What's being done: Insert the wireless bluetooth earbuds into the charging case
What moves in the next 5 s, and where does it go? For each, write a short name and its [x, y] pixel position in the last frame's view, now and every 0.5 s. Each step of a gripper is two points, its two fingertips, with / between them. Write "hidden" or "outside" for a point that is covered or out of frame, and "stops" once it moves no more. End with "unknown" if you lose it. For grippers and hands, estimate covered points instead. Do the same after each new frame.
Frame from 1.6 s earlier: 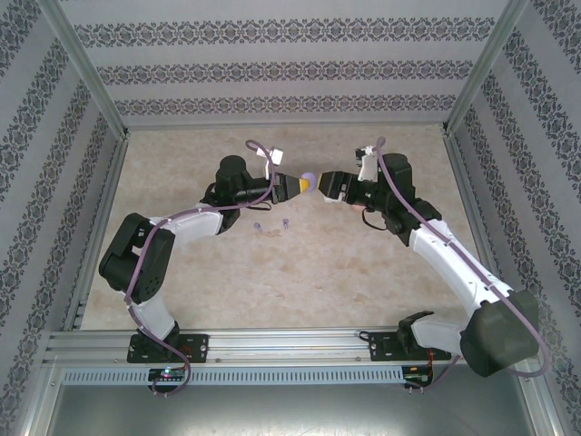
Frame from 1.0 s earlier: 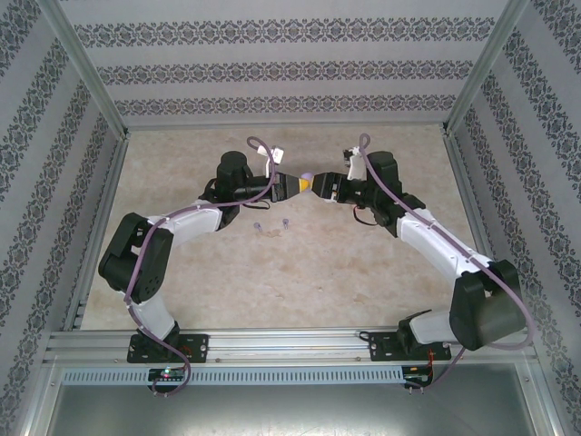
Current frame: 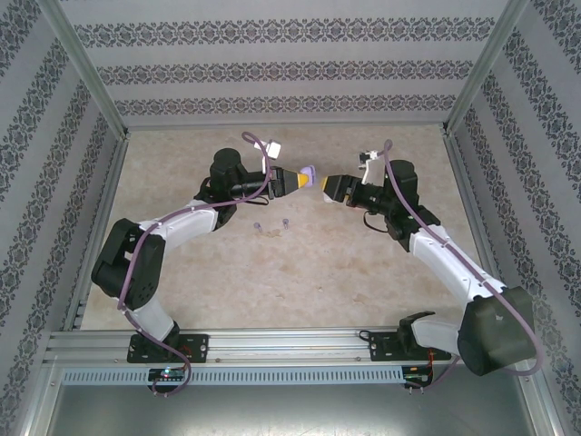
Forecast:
purple round charging case: [308, 176] [308, 175] [308, 174] [308, 173] [307, 173] [310, 172] [308, 177] [305, 184] [302, 191] stops
robot's left gripper: [306, 178]/[307, 179] [307, 175]/[308, 176] [307, 176]/[308, 176] [307, 176]/[308, 176] [306, 175]/[307, 175] [306, 175]/[311, 177] [296, 169]/[306, 174] [295, 178]/[303, 187] [295, 192]/[300, 199] [297, 197]/[300, 201] [298, 199]/[299, 201]
robot's right gripper: [322, 182]/[332, 184] [316, 179]/[325, 181] [314, 176]/[322, 178] [314, 176]/[316, 176] [314, 175]/[314, 175] [316, 175]/[317, 175] [320, 176]/[321, 176] [321, 188]/[322, 188] [310, 192]/[311, 192] stops

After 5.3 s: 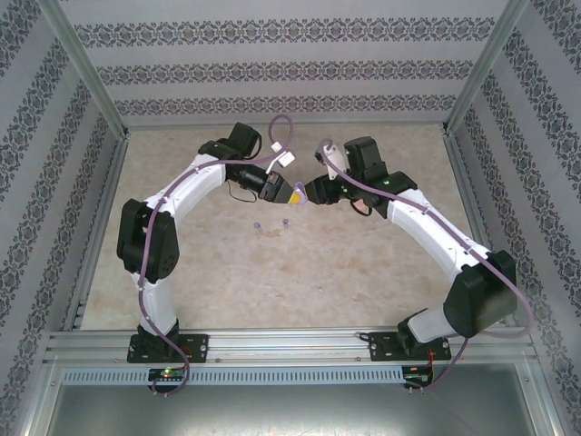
purple round charging case: [300, 193] [278, 174] [258, 162] [230, 154] [202, 148] [191, 146] [189, 146] [190, 147] [197, 150] [229, 162] [261, 174]
robot's left gripper: [298, 198]/[299, 200] [275, 181]/[277, 183] [259, 164]/[263, 167] [237, 162]/[241, 163] [206, 151]/[211, 151] [194, 149]/[200, 148] [194, 150]/[199, 149] [194, 152]/[199, 151] [196, 152]/[201, 151] [209, 156]/[214, 156] [257, 176]/[261, 179]
robot's right gripper: [306, 190]/[315, 185] [321, 176]/[340, 172] [299, 198]/[320, 199] [265, 213]/[283, 212] [251, 225]/[266, 220] [254, 226]/[265, 222] [254, 226]/[265, 222] [255, 226]/[263, 223] [259, 226]/[263, 224] [279, 191]/[283, 190] [302, 158]/[307, 158]

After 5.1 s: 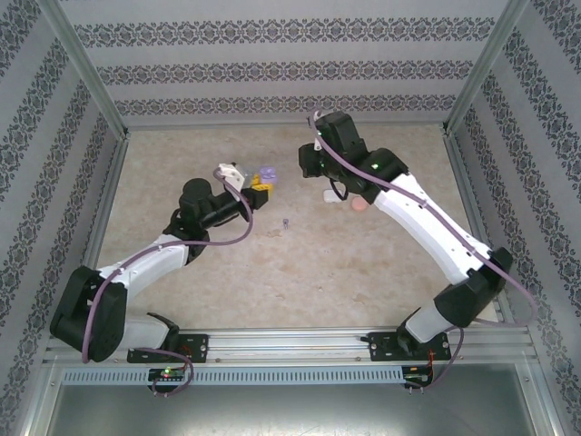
purple round charging case: [267, 176] [292, 178] [301, 171] [302, 173] [301, 173] [300, 173] hidden hidden hidden [282, 167] [252, 164]
purple earbud: hidden hidden hidden hidden hidden hidden hidden hidden hidden [279, 170] [251, 168]
robot's left gripper: [268, 181]/[271, 184] [293, 184]/[297, 189] [302, 175]/[305, 181] [305, 177]/[308, 182] [305, 176]/[308, 182] [304, 176]/[307, 182] [303, 178]/[306, 183] [303, 178]/[306, 183] [303, 176]/[306, 182] [282, 170]/[286, 175] [254, 169]/[259, 173]
robot's right gripper: [304, 155]/[310, 154] [317, 159]/[324, 158] [318, 159]/[324, 158] [307, 162]/[312, 160] [302, 165]/[308, 164] [301, 166]/[306, 165] [296, 170]/[300, 169] [286, 175]/[301, 169] [294, 151]/[317, 147] [329, 157]/[351, 162] [297, 210]/[314, 212]

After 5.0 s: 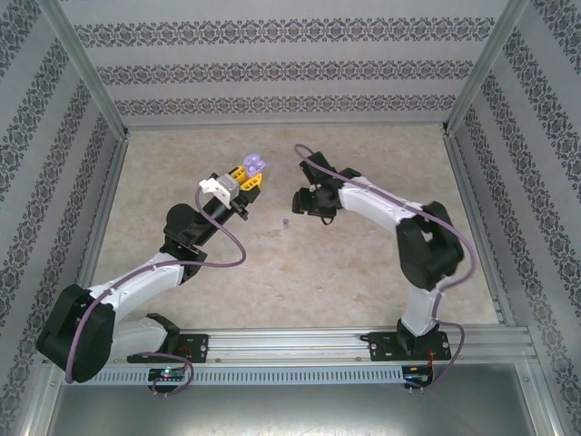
purple round charging case: [253, 164] [241, 164] [237, 164] [237, 165] [238, 166] [245, 166] [263, 166] [286, 164] [297, 162] stops
purple earbud: [251, 168] [240, 168] [235, 168] [235, 168] [236, 169] [243, 169] [260, 168] [282, 166] [294, 164] stops
robot's left gripper: [255, 169]/[260, 173] [243, 169]/[249, 173] [239, 169]/[244, 173] [238, 169]/[243, 173] [238, 169]/[244, 173] [244, 170]/[249, 175] [258, 164]/[263, 170] [288, 168]/[292, 174] [299, 167]/[302, 172] stops
robot's right gripper: [299, 209]/[317, 211] [282, 217]/[296, 217] [279, 222]/[291, 221] [281, 223]/[292, 222] [284, 222]/[289, 221] [295, 204]/[300, 204] [308, 164]/[314, 165] [321, 142]/[327, 142] [311, 152]/[317, 153] [304, 150]/[311, 150] [301, 154]/[308, 154]

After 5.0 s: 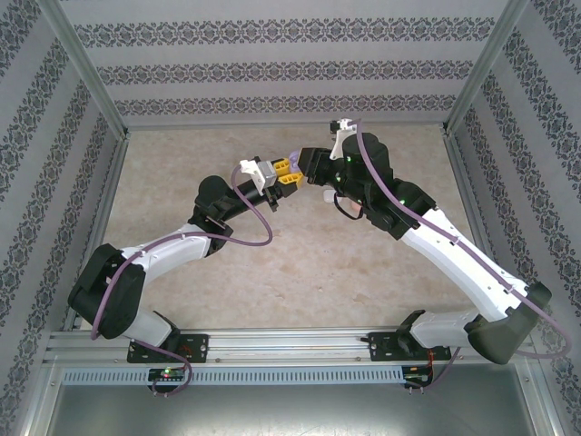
purple round charging case: [297, 162] [296, 162] [296, 162] [299, 167] [304, 180] [307, 191] [307, 190] [300, 192] hidden hidden [287, 214]
purple earbud: [294, 164] [294, 164] [294, 164] [296, 169] [301, 181] hidden hidden hidden hidden hidden hidden
robot's left gripper: [300, 166]/[303, 172] [299, 166]/[303, 171] [299, 165]/[302, 171] [300, 167]/[303, 173] [305, 187]/[307, 193] [308, 192]/[310, 198] [308, 191]/[311, 196] [297, 200]/[301, 202] [293, 213]/[297, 213] [280, 218]/[291, 217] [234, 206]/[258, 201]
robot's right gripper: [301, 153]/[308, 154] [300, 155]/[306, 155] [295, 157]/[313, 159] [331, 134]/[352, 140] [308, 152]/[325, 157] [303, 171]/[307, 172] [324, 183]/[331, 184] [359, 208]/[371, 213] [363, 207]/[379, 214] [362, 202]/[383, 212] [371, 190]/[401, 205]

